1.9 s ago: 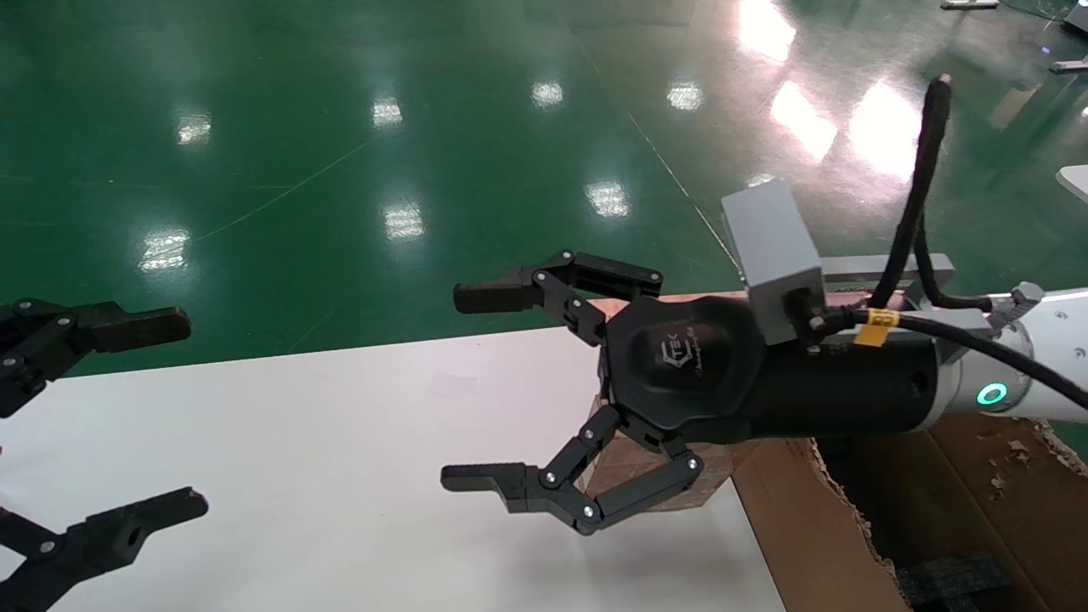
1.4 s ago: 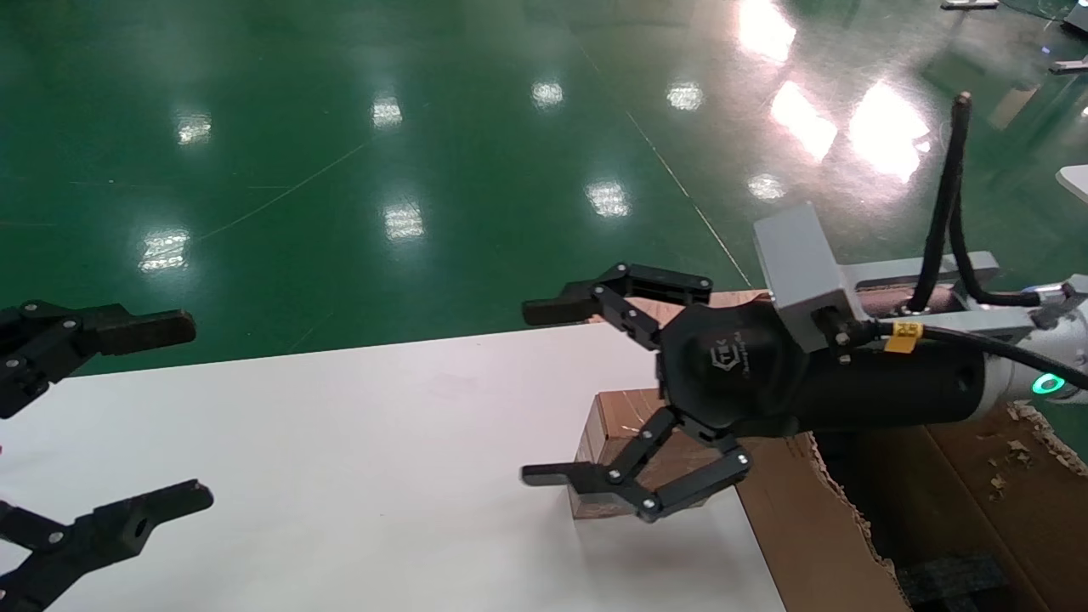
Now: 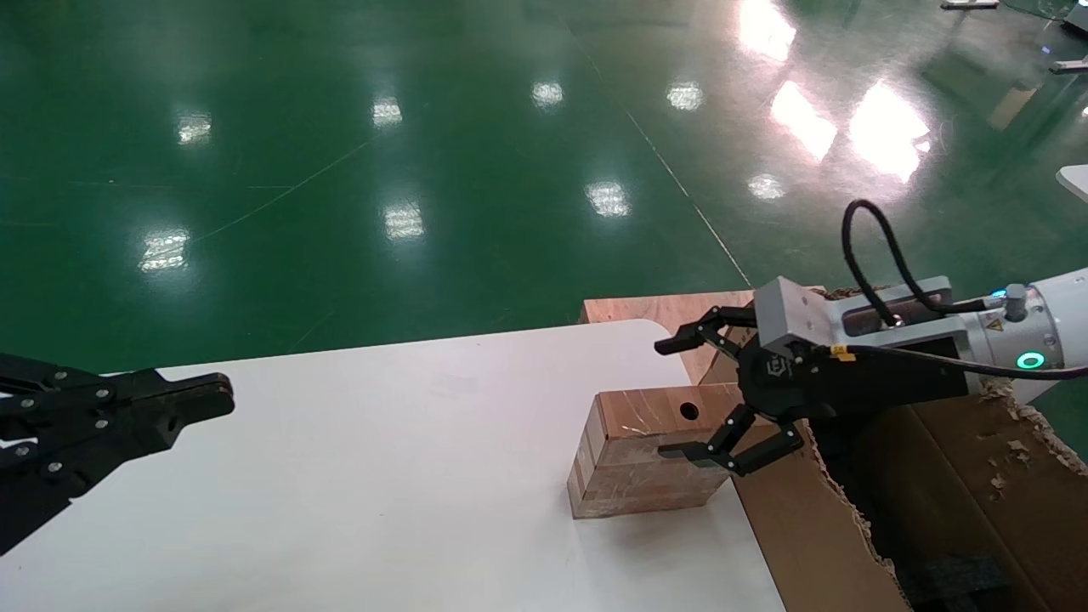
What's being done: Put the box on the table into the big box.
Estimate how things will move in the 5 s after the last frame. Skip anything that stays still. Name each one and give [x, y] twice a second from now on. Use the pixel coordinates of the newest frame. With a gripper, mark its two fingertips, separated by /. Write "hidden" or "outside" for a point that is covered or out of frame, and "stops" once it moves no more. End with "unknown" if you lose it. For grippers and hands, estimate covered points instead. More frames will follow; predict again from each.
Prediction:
small brown cardboard box: [656, 450] [656, 450] [656, 450] [656, 450] [656, 450] [656, 450] [656, 450] [656, 450] [660, 446] [734, 303] [858, 256]
robot's left gripper: [122, 408]/[121, 392] [122, 404]/[122, 396] [122, 404]/[122, 396] [122, 404]/[122, 396] [122, 408]/[121, 392] [118, 432]/[113, 372] [100, 471]/[91, 346] [84, 492]/[76, 336] stops
robot's right gripper: [657, 445]/[652, 364] [670, 458]/[662, 380] [675, 455]/[667, 378] [676, 454]/[667, 378] [676, 452]/[667, 377] [677, 455]/[669, 380] [677, 453]/[670, 379] [672, 448]/[666, 386] [661, 428]/[659, 392] [691, 284]/[697, 253] [926, 243]/[948, 217]

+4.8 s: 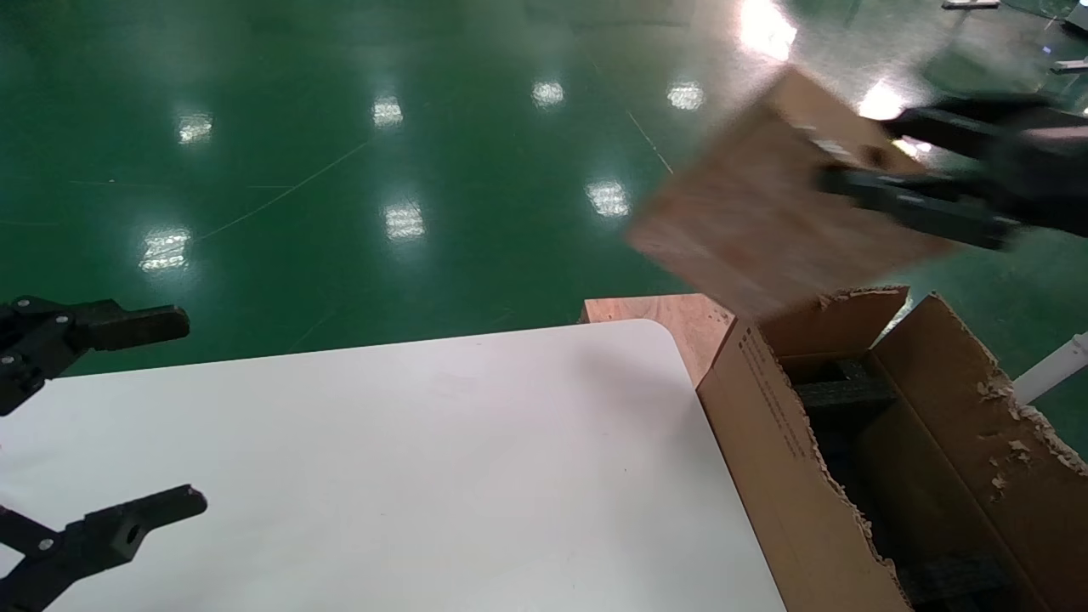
small brown cardboard box: [789, 195] [962, 347] [962, 386] [980, 421] [998, 433] [1001, 433] [987, 460] [973, 470] [957, 473] [940, 475] [923, 477]
robot's right gripper: [834, 213]/[849, 183] [980, 305]/[1006, 286] [993, 349]/[1022, 337] [1006, 386]/[1035, 378] [1026, 400]/[1056, 394] [1037, 403]/[1067, 399] [1030, 433]/[1059, 430] [1002, 442]/[1028, 438] [975, 452]/[1000, 448] [970, 461]/[995, 456] [970, 468]/[999, 461]

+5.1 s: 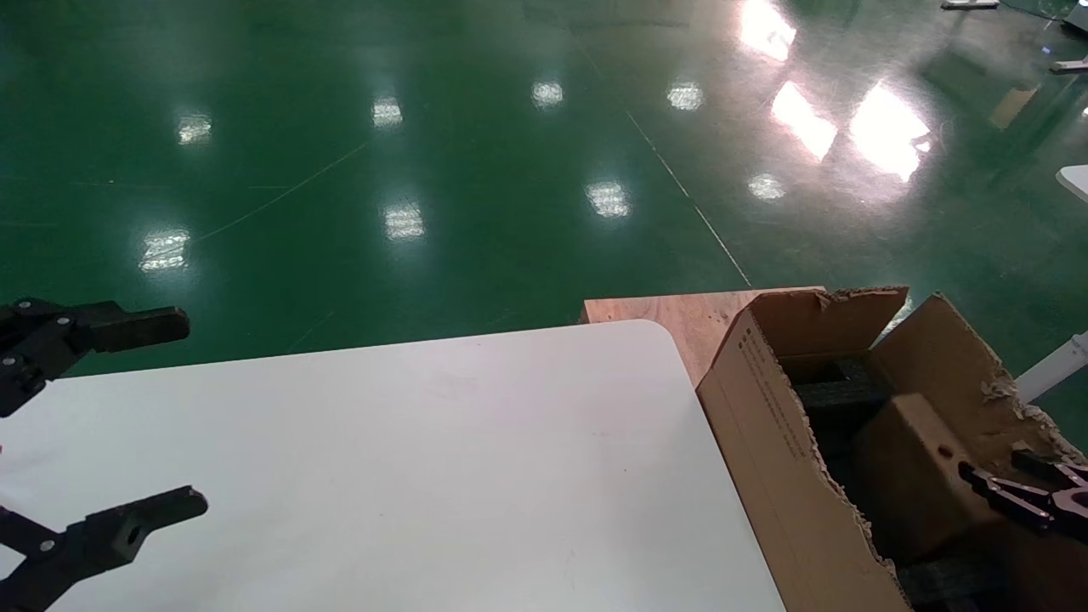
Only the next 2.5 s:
small brown cardboard box: [920, 478] [894, 500] stops
robot's right gripper: [968, 468]/[1001, 461] [932, 436]/[981, 419] [863, 338]/[919, 300] [809, 278]/[863, 223] [791, 261]/[842, 199] [685, 254]/[719, 173]

